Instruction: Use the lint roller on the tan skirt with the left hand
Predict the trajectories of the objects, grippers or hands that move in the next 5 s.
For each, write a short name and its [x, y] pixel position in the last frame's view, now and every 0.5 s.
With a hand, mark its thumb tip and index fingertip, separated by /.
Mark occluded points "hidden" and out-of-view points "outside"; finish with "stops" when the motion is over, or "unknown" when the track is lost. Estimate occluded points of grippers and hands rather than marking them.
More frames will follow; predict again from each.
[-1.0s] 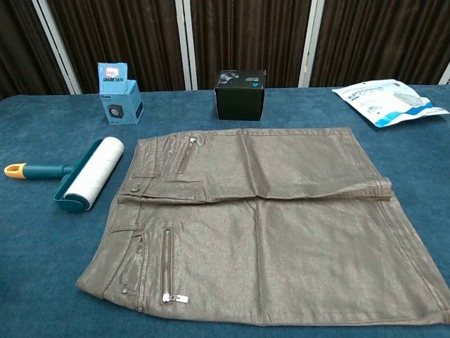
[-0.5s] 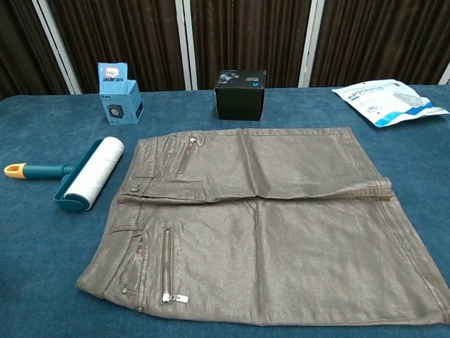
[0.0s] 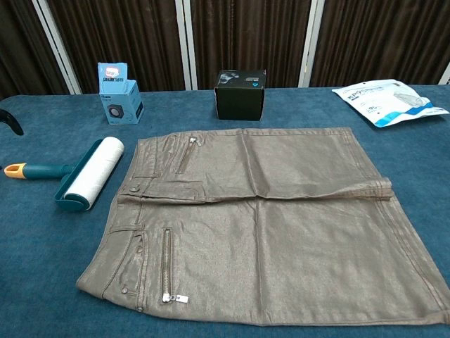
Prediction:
teal lint roller with white roll: [77, 174] [77, 174] [78, 174] [79, 174] [78, 170] [89, 142] [136, 143] [172, 163] [210, 170] [244, 180] [240, 178]
five-fingered robot hand: [1, 168]/[21, 134] [40, 182]/[56, 156] [58, 182]/[72, 159] [61, 182]/[72, 163] [60, 175]/[70, 160] [67, 144]/[79, 130] [113, 137]/[124, 125] [150, 152]/[160, 141] [187, 157]/[198, 146] [220, 165]/[231, 155] [215, 164]/[227, 154]

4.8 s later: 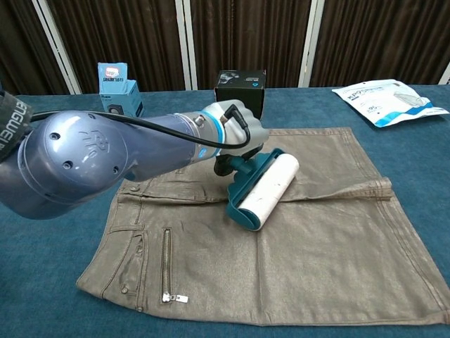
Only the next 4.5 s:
teal lint roller with white roll: [257, 184] [214, 169] [154, 155] [164, 156] [215, 175] [236, 183] [195, 170] [142, 160] [101, 166] [83, 173]
five-fingered robot hand: [232, 169]/[243, 158] [191, 156]/[202, 146] [131, 142]/[143, 133] [141, 143]/[153, 134] [190, 161]/[202, 151] [211, 170]/[223, 160] [171, 159]/[183, 149] [117, 151]/[130, 141] [77, 161]/[90, 150] [45, 162]/[70, 120]

